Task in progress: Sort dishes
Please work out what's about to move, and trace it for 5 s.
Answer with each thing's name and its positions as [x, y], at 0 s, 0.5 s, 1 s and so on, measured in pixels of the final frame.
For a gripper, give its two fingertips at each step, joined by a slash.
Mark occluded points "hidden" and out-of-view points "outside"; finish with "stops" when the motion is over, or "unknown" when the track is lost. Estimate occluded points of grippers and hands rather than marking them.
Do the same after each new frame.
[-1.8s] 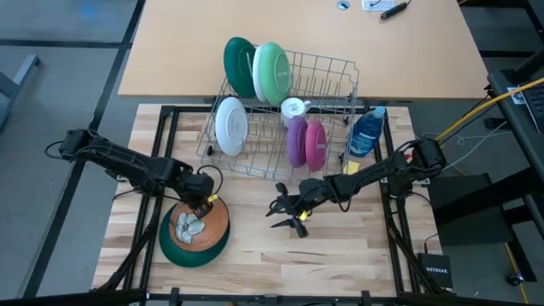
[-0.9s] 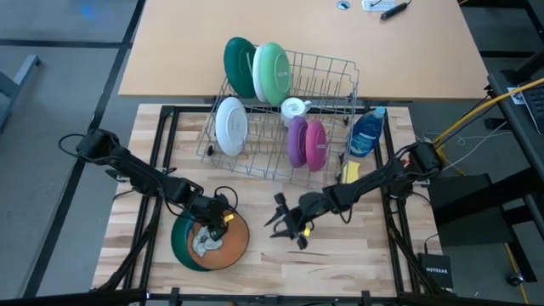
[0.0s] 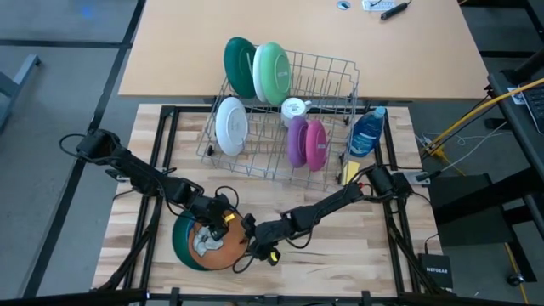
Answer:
brown flower plate with black underside: [219, 240] [218, 239] [221, 235] [225, 231] [231, 222] [234, 212] [234, 209] [233, 206] [233, 206] [232, 205] [237, 204]
blue plate: [203, 237] [207, 237] [215, 231] [223, 227] [228, 225] stops
large dark green plate: [207, 236] [209, 237] [214, 237] [219, 235] [223, 232] stops
robot's left gripper: [223, 230]/[223, 230] [224, 232]/[224, 232] [227, 232]/[227, 232] [223, 215]/[223, 215] [223, 213]/[223, 213] [229, 200]/[228, 202] [229, 199]/[226, 210] [225, 199]/[222, 212] [229, 206]/[226, 216] [228, 211]/[227, 213] [228, 209]/[227, 211]
robot's right gripper: [246, 251]/[239, 243] [241, 249]/[240, 247] [241, 246]/[240, 245] [245, 242]/[245, 241] [248, 235]/[248, 233] [251, 223]/[251, 221] [252, 213]/[252, 212] [249, 213]/[249, 212] [246, 212]/[246, 210] [246, 214]/[245, 208] [249, 208]/[248, 195]

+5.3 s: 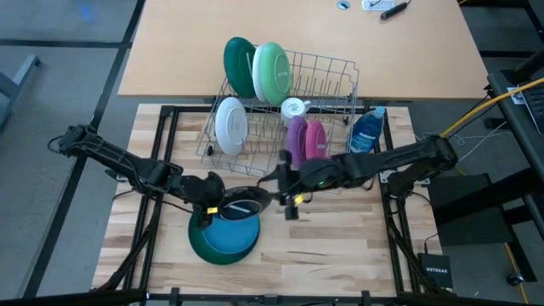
brown flower plate with black underside: [242, 203] [248, 172] [240, 137] [240, 125] [241, 120] [244, 125] [247, 129] stops
white plate: [231, 126] [231, 126] [231, 126] [231, 126] [231, 126] [232, 120] [234, 114] stops
robot's left gripper: [231, 209]/[230, 211] [240, 181]/[241, 183] [236, 136]/[237, 137] [242, 128]/[243, 128] [245, 126]/[246, 126] [249, 132]/[251, 133] [250, 136]/[254, 137] [248, 135]/[254, 137] [243, 125]/[250, 128] [238, 116]/[244, 120] [221, 99]/[228, 101]
robot's right gripper: [260, 198]/[259, 184] [292, 189]/[290, 176] [311, 182]/[311, 170] [314, 189]/[315, 177] [313, 190]/[314, 179] stops

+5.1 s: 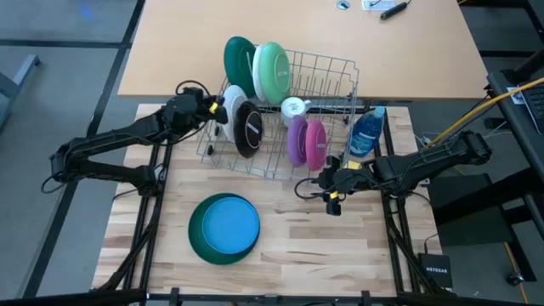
white plate: [235, 114] [235, 114] [235, 114] [236, 116] [235, 122] stops
robot's left gripper: [217, 97]/[225, 98] [214, 107]/[221, 107] [219, 111]/[226, 112] [232, 121]/[232, 121] [230, 131]/[230, 131] [228, 131]/[230, 132] [223, 127]/[230, 130] [213, 124]/[219, 127] [213, 199]/[213, 204] [215, 234]/[214, 241] [212, 243]/[209, 250]
robot's right gripper: [311, 194]/[312, 183] [311, 194]/[312, 183] [311, 194]/[312, 183] [311, 194]/[312, 183] [311, 194]/[312, 183] [311, 194]/[311, 183] [311, 194]/[311, 183] [311, 196]/[312, 185] [313, 206]/[313, 196] [307, 206]/[308, 196] [306, 205]/[306, 196]

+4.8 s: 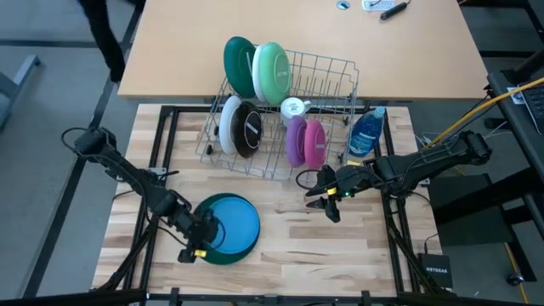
blue plate: [230, 224] [230, 224] [230, 224] [228, 221] [232, 215] [235, 215] [256, 188] [267, 166] [272, 147] [277, 128] [278, 130]
large dark green plate: [224, 229] [224, 229] [224, 229] [230, 224] [234, 224] [237, 225] [233, 226] stops
robot's left gripper: [211, 243]/[208, 251] [211, 239]/[207, 246] [209, 234]/[204, 240] [213, 229]/[209, 234] [215, 232]/[215, 232] [230, 240]/[230, 240] [250, 223]/[250, 223] [264, 164]/[264, 164] [267, 138]/[267, 138] [273, 136]/[273, 136] [277, 137]/[277, 137]
robot's right gripper: [306, 206]/[306, 196] [306, 205]/[306, 196] [306, 205]/[306, 196] [306, 205]/[306, 196] [306, 205]/[306, 196] [303, 204]/[302, 194] [310, 190]/[309, 178] [317, 180]/[316, 167] stops

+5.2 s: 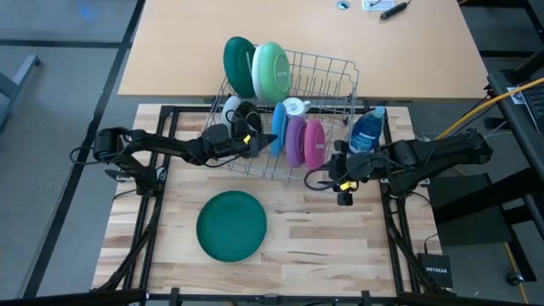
blue plate: [279, 130] [278, 129] [277, 129] [277, 129] [276, 131] [275, 132] [274, 133] [272, 134] [269, 134] stops
robot's left gripper: [277, 137]/[277, 137] [276, 137]/[277, 138] [276, 137]/[277, 138] [276, 138]/[277, 140] [275, 140]/[277, 142] [276, 144]/[278, 146] [272, 144]/[274, 146] [270, 142]/[271, 143] [268, 150]/[270, 151] stops
robot's right gripper: [319, 182]/[318, 169] [317, 183]/[317, 171] [293, 147]/[297, 135] [270, 113]/[276, 104] [267, 118]/[273, 110] [269, 121]/[274, 113] [270, 123]/[275, 114] [270, 123]/[275, 115] [264, 122]/[269, 113] [268, 124]/[274, 116] [271, 123]/[277, 114]

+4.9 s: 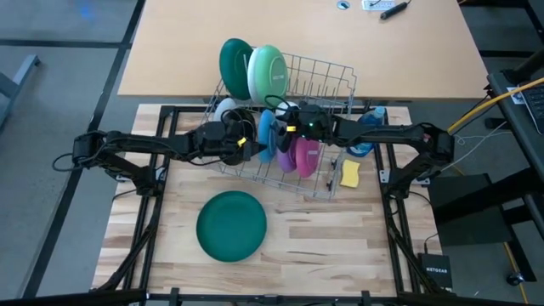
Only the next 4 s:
blue plate: [268, 136] [267, 137] [267, 139] [267, 140] [267, 141] [268, 141] [266, 143] [259, 147] [254, 149]
robot's left gripper: [265, 147]/[267, 148] [264, 147]/[267, 148] [264, 146]/[266, 147] [264, 147]/[266, 149] [264, 146]/[267, 152] [263, 141]/[266, 152] [262, 135]/[265, 147] [256, 133]/[259, 144] [253, 130]/[258, 141]

